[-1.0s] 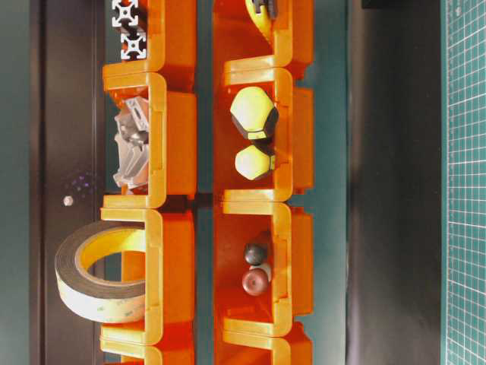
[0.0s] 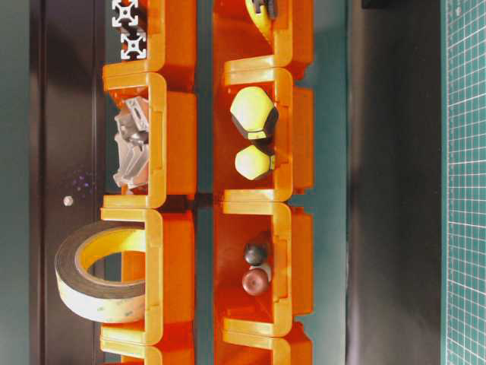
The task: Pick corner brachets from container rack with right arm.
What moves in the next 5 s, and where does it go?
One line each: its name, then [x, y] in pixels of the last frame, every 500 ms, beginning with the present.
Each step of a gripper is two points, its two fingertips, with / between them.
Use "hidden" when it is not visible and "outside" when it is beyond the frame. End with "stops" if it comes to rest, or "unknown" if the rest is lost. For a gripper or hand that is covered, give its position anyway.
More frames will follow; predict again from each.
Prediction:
silver metal corner bracket: [131, 137] [131, 137] [131, 137] [132, 138] [134, 139] [137, 141] [130, 144] [42, 167] [33, 167] hidden hidden
black robot gripper: outside [58, 114]/[60, 110] [85, 145]/[94, 136] [114, 158]/[118, 143] [126, 154]/[127, 140] [129, 144]/[132, 138] [124, 146]/[126, 141] [34, 169]/[37, 161] [25, 167]/[28, 160] outside outside

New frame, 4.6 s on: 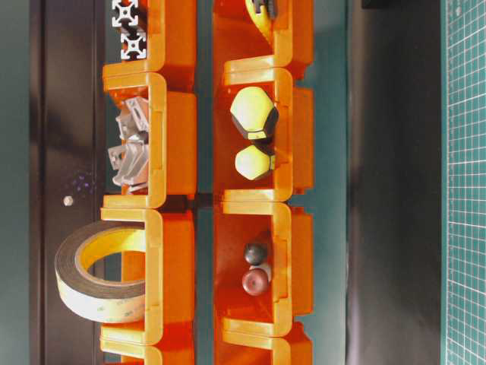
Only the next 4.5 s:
black robot gripper: outside outside outside outside outside [456, 174]/[429, 219] [278, 103]/[245, 119] [150, 22]/[153, 14] outside outside

